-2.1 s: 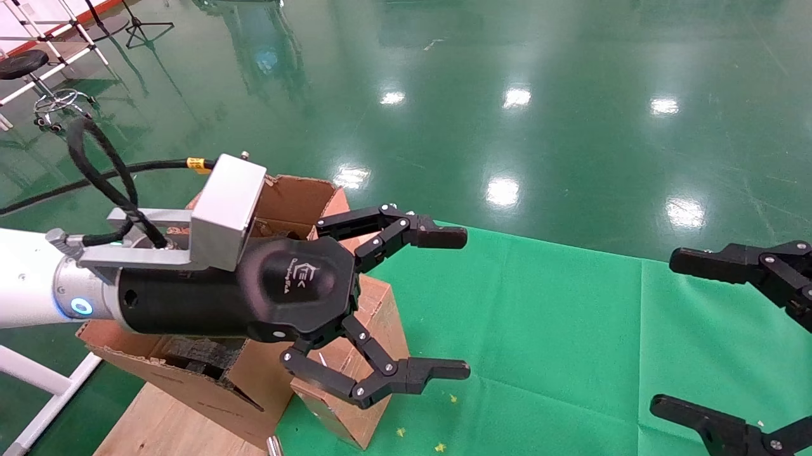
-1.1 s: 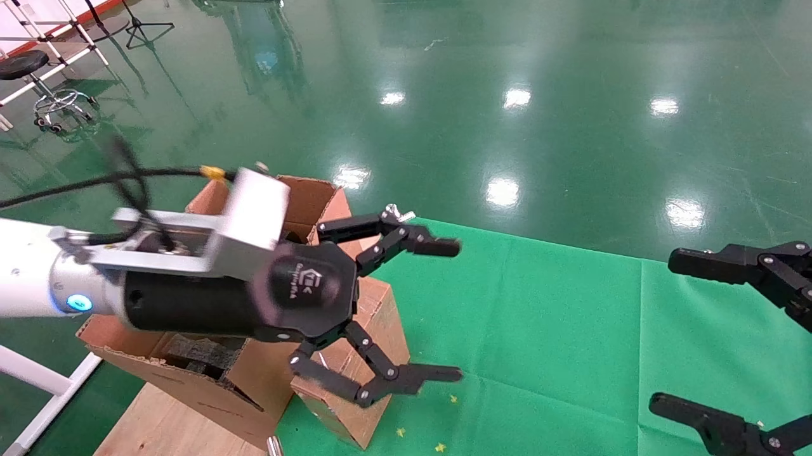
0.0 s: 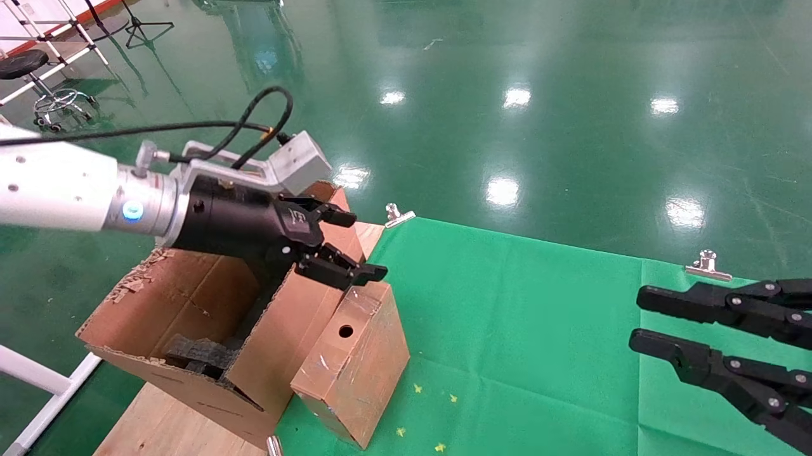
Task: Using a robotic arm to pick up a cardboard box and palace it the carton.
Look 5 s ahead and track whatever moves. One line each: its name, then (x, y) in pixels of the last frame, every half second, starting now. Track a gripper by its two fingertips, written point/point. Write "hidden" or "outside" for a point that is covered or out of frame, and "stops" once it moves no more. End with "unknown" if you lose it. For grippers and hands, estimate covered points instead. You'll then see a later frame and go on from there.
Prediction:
small brown cardboard box: (351, 361) (351, 361) (351, 361) (352, 361) (354, 362) (357, 361) (360, 328) (292, 300) (223, 272) (198, 269) (202, 283)
robot's left gripper: (384, 280)/(366, 232) (374, 306)/(353, 262) (365, 340)/(347, 294) (368, 364)/(353, 316) (371, 369)/(357, 319) (372, 365)/(359, 324) (369, 291)/(361, 269) (261, 144)/(253, 132) (207, 198)/(198, 191) (196, 228)/(186, 224) (204, 249)/(195, 246)
robot's right gripper: (760, 386)/(765, 335) (757, 364)/(758, 351) (757, 361)/(757, 354) (757, 361)/(757, 354) (757, 363)/(758, 352) (760, 384)/(764, 335) (778, 424)/(786, 312) (796, 447)/(803, 303) stops

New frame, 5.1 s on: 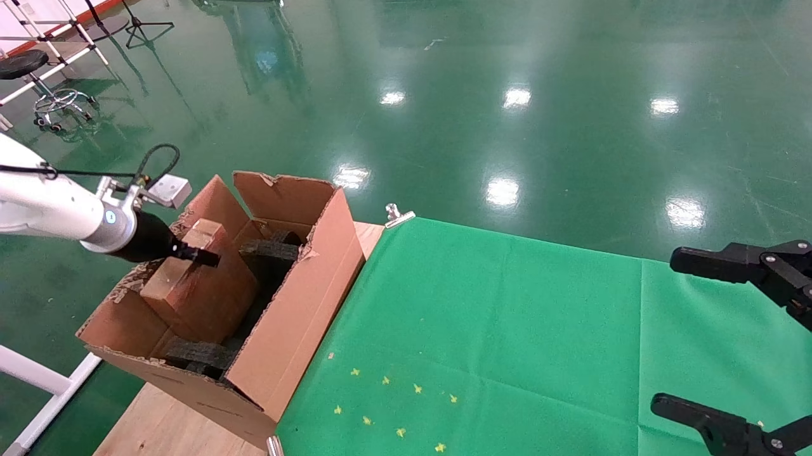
small brown cardboard box: (203, 286) (206, 296) (207, 298) (213, 294) (227, 305) (239, 318) (239, 318) (239, 318) (239, 318) (239, 318) hidden
robot's left gripper: (208, 255)/(198, 251) (214, 277)/(205, 274) (215, 282)/(204, 278) (216, 272)/(194, 264) (248, 231)/(217, 214) (280, 230)/(250, 208) (346, 242)/(320, 215) (403, 259)/(383, 219) (447, 293)/(434, 228) (462, 365)/(463, 252) (462, 370)/(464, 254)

